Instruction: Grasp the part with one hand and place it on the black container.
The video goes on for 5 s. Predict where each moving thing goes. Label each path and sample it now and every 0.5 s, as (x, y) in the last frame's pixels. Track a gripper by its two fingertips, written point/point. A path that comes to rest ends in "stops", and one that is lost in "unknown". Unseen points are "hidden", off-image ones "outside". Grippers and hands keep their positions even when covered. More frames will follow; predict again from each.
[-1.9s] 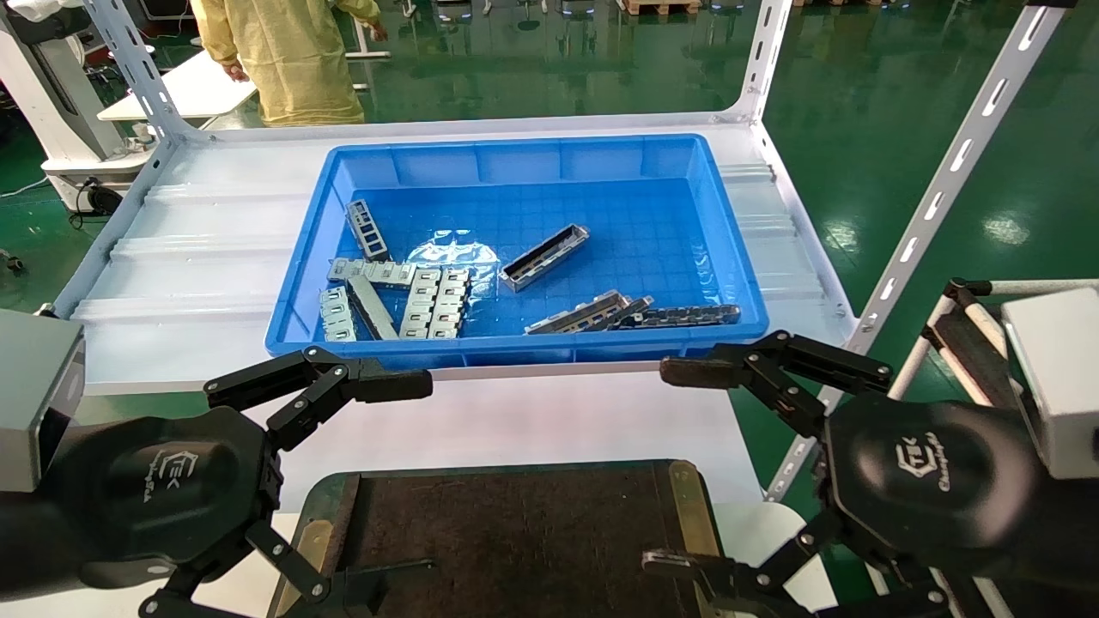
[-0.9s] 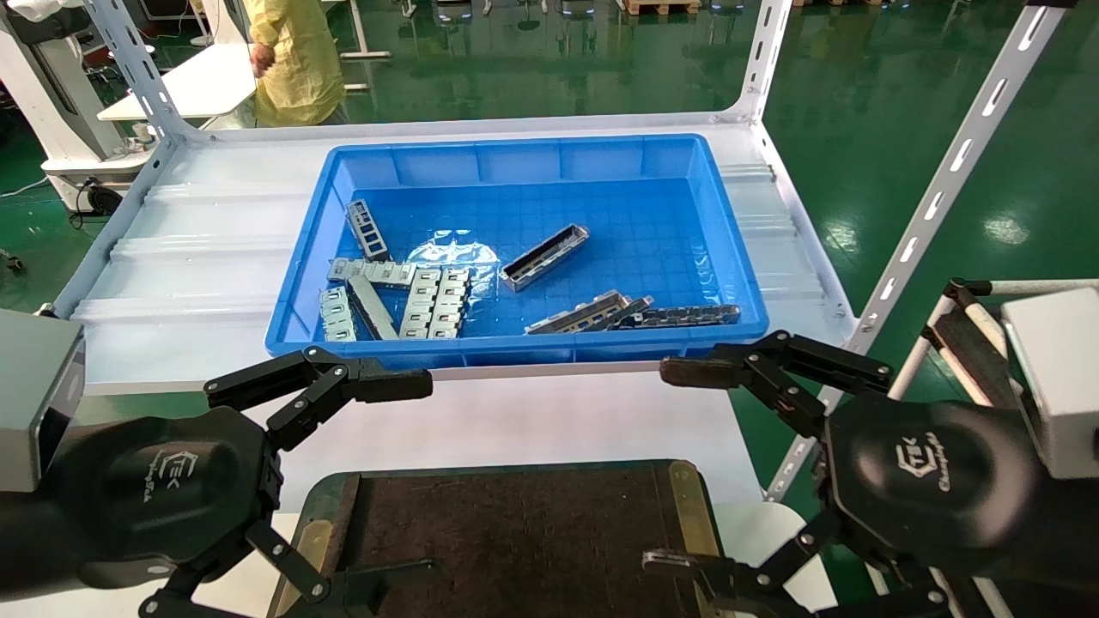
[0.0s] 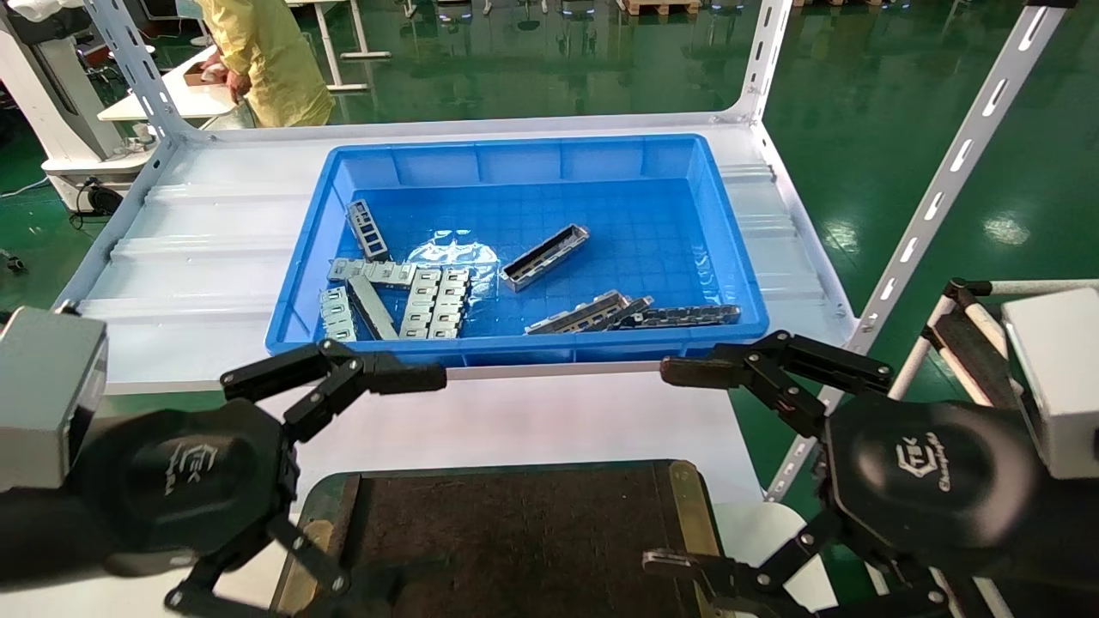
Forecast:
rectangular metal part: (544, 258) (544, 258) (544, 258) (544, 258) (544, 258) (544, 258) (548, 240) (555, 211) (622, 221) (616, 462) (623, 544)
robot's left gripper: (441, 512)/(432, 374) (501, 373)/(471, 280) (547, 263)/(503, 206) (559, 260)/(514, 218) (550, 271)/(505, 234) (544, 276)/(503, 246) (538, 269)/(513, 252) (549, 228)/(536, 219) (591, 252)/(580, 238) (629, 433)/(620, 415) (624, 561)/(611, 548)
robot's right gripper: (717, 545)/(718, 396) (717, 545)/(718, 395) (717, 545)/(718, 395) (717, 545)/(718, 395) (716, 544)/(718, 396) (707, 530)/(709, 404) (692, 498)/(695, 425) (687, 469)/(688, 450) stops

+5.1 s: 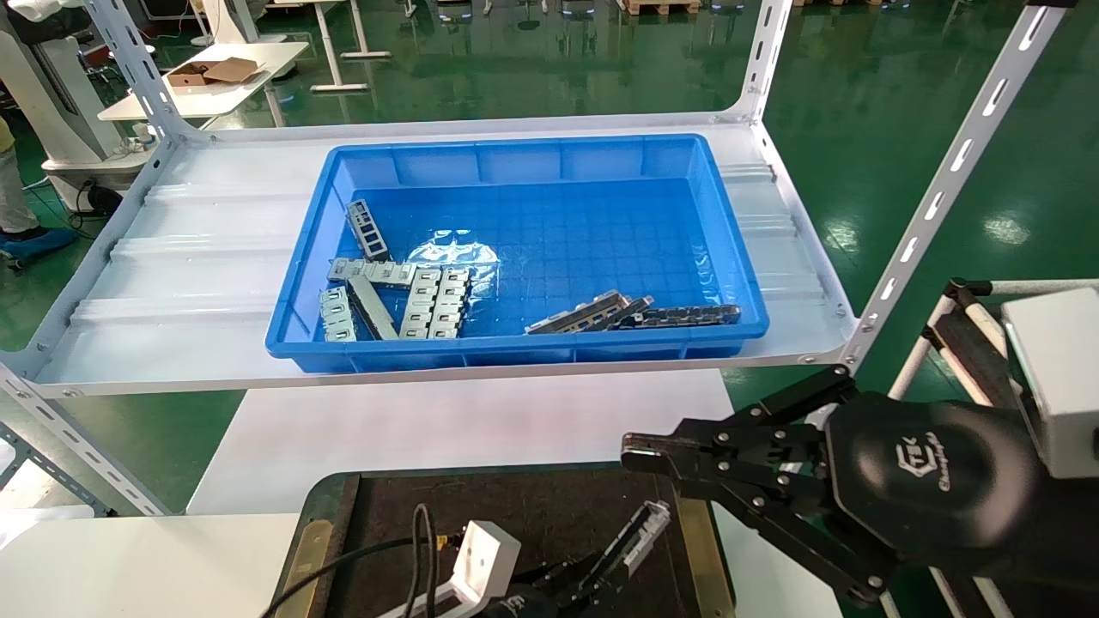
rectangular metal part: (625, 553) (618, 518) (603, 518) (589, 519) (583, 522) (577, 525) stops
robot's left gripper: (620, 561)/(607, 550) (618, 534)/(603, 530) (607, 529)/(592, 528) (590, 536)/(575, 536) (580, 541)/(565, 540) (574, 544)/(560, 544) (576, 547)/(557, 547) (597, 524)/(560, 524) (605, 510)/(552, 496) (565, 522)/(511, 491) (539, 526)/(489, 478)
robot's right gripper: (686, 463)/(687, 456) (686, 463)/(687, 456) (686, 463)/(687, 456) (686, 463)/(687, 456) (686, 463)/(687, 456) (686, 463)/(687, 456) (687, 469)/(687, 450) (691, 494)/(694, 429) (706, 529)/(709, 405) (716, 543)/(717, 396) (717, 545)/(718, 395)

